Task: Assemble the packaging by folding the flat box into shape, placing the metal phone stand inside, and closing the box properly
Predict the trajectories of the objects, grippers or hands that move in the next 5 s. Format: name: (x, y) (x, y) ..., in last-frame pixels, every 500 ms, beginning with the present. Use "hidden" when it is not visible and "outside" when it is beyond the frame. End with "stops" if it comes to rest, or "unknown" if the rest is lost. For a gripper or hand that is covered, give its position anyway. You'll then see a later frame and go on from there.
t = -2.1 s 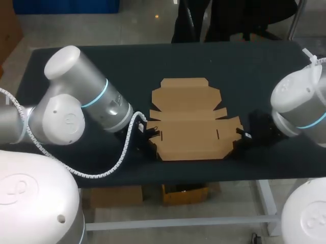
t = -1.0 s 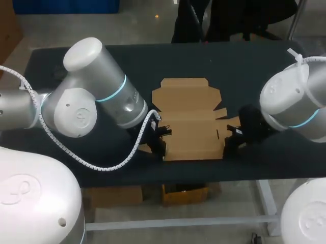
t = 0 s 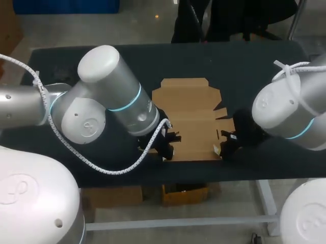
robot's left gripper: (169, 154) (171, 155) (171, 155) (171, 155) (171, 155) (166, 150) (159, 142) (152, 136) (144, 127) (142, 125) (142, 123)
robot's right gripper: (223, 153) (222, 154) (219, 155) (218, 156) (219, 156) (229, 150) (237, 143) (245, 136) (252, 127) (253, 122) (255, 121)

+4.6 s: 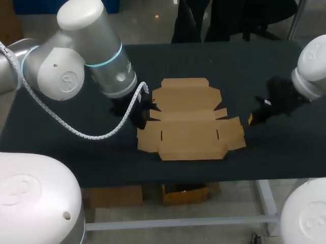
robot's left gripper: (141, 124) (142, 123) (141, 118) (140, 114) (140, 110) (140, 109) (141, 109) (142, 110) stops
robot's right gripper: (254, 122) (254, 121) (258, 118) (258, 113) (254, 107) (253, 106) (249, 106) (244, 106) (241, 107) (238, 111) (235, 113)

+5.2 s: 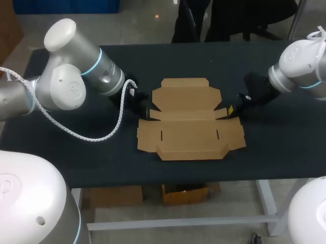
robot's left gripper: (144, 113) (143, 114) (146, 114) (148, 113) (150, 114) (153, 112) (157, 111) (159, 111) (165, 111) (166, 112) (169, 112)
robot's right gripper: (233, 112) (232, 112) (231, 112) (229, 112) (229, 112) (228, 113) (227, 112) (222, 112) (219, 111) stops

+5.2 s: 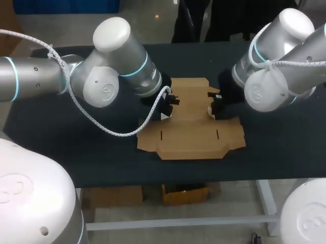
robot's left gripper: (168, 112) (166, 111) (167, 112) (167, 113) (165, 110) (162, 106) (154, 101) (149, 97) (145, 95) (141, 90) (138, 86)
robot's right gripper: (215, 111) (214, 112) (213, 113) (211, 115) (215, 111) (225, 107) (237, 105) (243, 100) (247, 98) stops

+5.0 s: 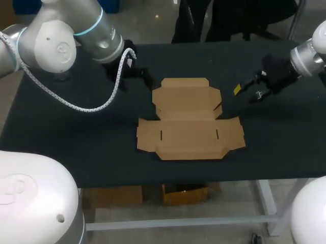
flat brown cardboard box: (190, 123) (190, 123) (190, 123) (190, 123) (190, 123) (190, 123) (190, 123) (189, 121) (190, 118) (191, 114) (191, 111)
robot's left gripper: (138, 86) (138, 85) (138, 85) (138, 85) (136, 82) (134, 80) (130, 80) (129, 81) (129, 80) stops
robot's right gripper: (246, 96) (246, 95) (240, 96) (234, 92) (229, 93) (224, 94) (220, 94) (216, 96) (218, 92) (222, 87) (221, 85)

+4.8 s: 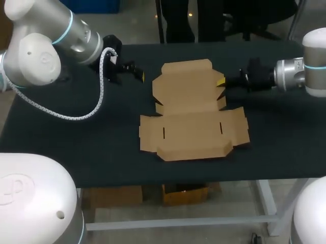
flat brown cardboard box: (192, 113) (189, 108) (187, 103) (184, 99) (183, 95) (180, 91) (177, 88) (176, 86) (175, 85) stops
robot's left gripper: (130, 79) (130, 79) (129, 73) (131, 68) (137, 65) (144, 63) (150, 63) (156, 63) (159, 62) stops
robot's right gripper: (221, 85) (219, 82) (219, 75) (217, 71) (217, 67) (214, 65) (212, 62) (210, 60) stops

